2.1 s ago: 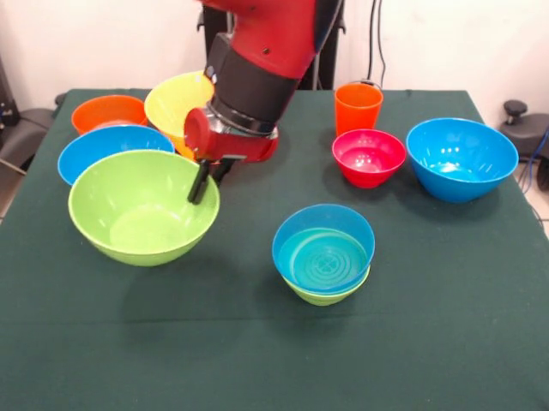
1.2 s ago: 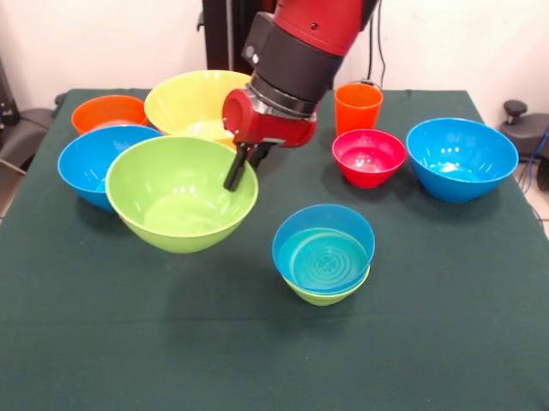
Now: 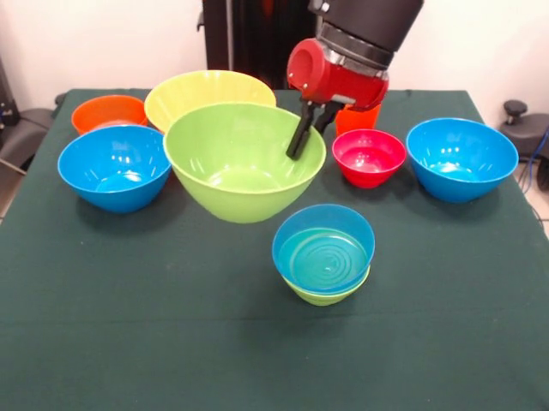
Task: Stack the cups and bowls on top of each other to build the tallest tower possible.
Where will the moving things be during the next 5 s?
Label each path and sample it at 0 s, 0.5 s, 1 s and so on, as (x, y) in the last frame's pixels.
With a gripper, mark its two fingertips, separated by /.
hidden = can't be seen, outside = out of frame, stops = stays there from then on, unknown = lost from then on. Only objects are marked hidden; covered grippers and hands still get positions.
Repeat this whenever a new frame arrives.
large green bowl: (244, 163) (260, 155) (284, 154) (302, 153) (307, 154) (308, 159) (311, 181) (315, 195) (317, 203) (327, 216) (326, 220)
gripper: (301, 161)/(301, 161) (317, 153)/(317, 153) (338, 151)/(338, 151) (359, 150)/(359, 150) (364, 150)/(364, 150) (364, 155)/(364, 155) (364, 177)/(364, 177) (368, 192)/(368, 192) (365, 200)/(365, 200) (372, 214)/(372, 214) (374, 221)/(374, 221)

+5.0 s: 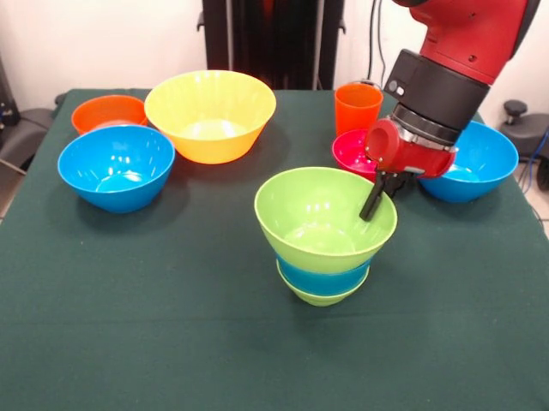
gripper: (374, 221)/(374, 221) (375, 222)/(375, 222) (372, 222)/(372, 222) (370, 221)/(370, 221) (370, 221)/(370, 221) (374, 219)/(374, 219) (387, 217)/(372, 215) (399, 212)/(373, 207) (401, 201)/(373, 196) (397, 163)/(364, 155) (374, 134)/(337, 123)

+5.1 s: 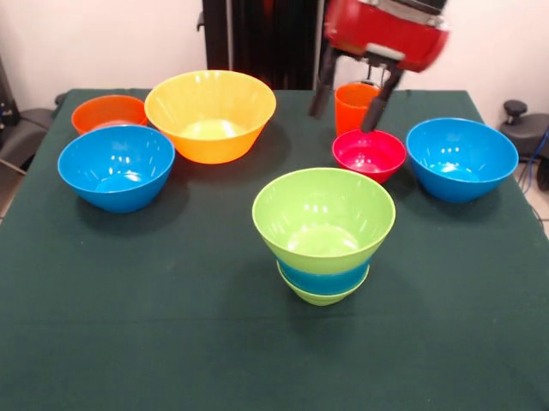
gripper: (373, 133)/(335, 123) (285, 129)/(247, 120) (247, 132)/(211, 124) (279, 121)/(242, 118) (296, 98)/(262, 101) (294, 99)/(263, 106) (308, 120)/(280, 129) (320, 126)/(294, 137) (321, 134)/(295, 145) (334, 153)/(306, 164) (336, 152)/(309, 164)

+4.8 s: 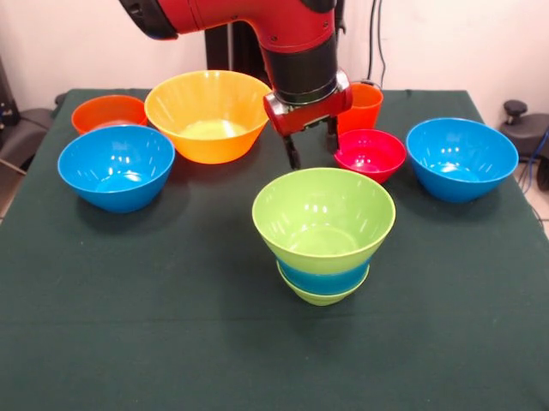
gripper: (335, 153)/(308, 164) (343, 154)/(317, 166) (353, 156)/(327, 168) (361, 155)/(336, 168) (363, 164)/(340, 178) (367, 166)/(344, 180) (368, 166)/(347, 180) (368, 166)/(347, 180) (359, 174)/(358, 174) stops

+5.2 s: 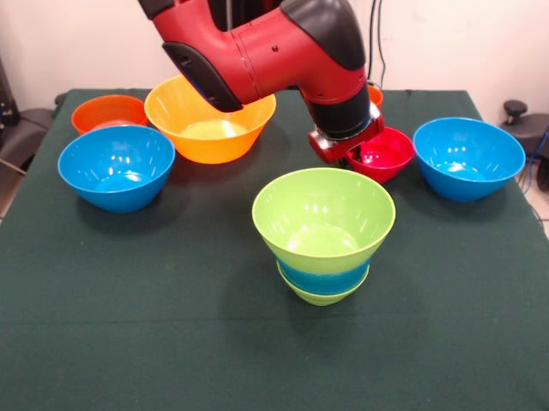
small pink bowl: (378, 156) (378, 156) (381, 154) (383, 152) (384, 151) (369, 145) (354, 136) (349, 115) (335, 88) (318, 77) (313, 81)
gripper: (362, 172)/(360, 173) (380, 162)/(359, 175) (376, 164)/(359, 175) (366, 171)/(366, 171) (366, 169)/(366, 169) (344, 158)/(344, 158) (330, 152)/(330, 152) (324, 128)/(324, 128) (302, 95)/(302, 95) (282, 92)/(282, 92) (286, 100)/(286, 100)

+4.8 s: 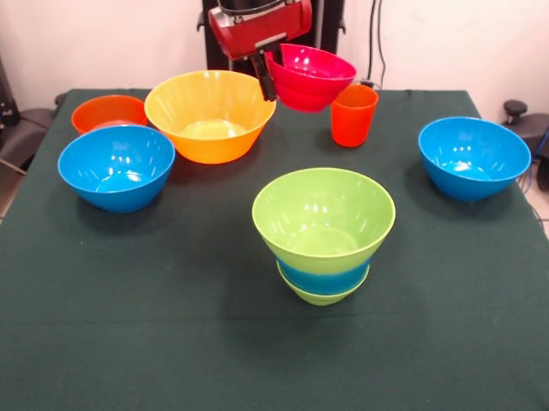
small pink bowl: (311, 78) (316, 86) (313, 100) (308, 112) (316, 123) (341, 143) (349, 162) (342, 174) (334, 187) (346, 191) (352, 200)
gripper: (283, 95)/(283, 95) (289, 102)/(289, 102) (286, 117)/(286, 117) (278, 130)/(278, 130) (287, 140)/(287, 140) (312, 157)/(312, 157) (323, 180)/(323, 180) (313, 191)/(313, 191) (306, 203)/(306, 203) (318, 207)/(318, 207) (323, 217)/(323, 217)

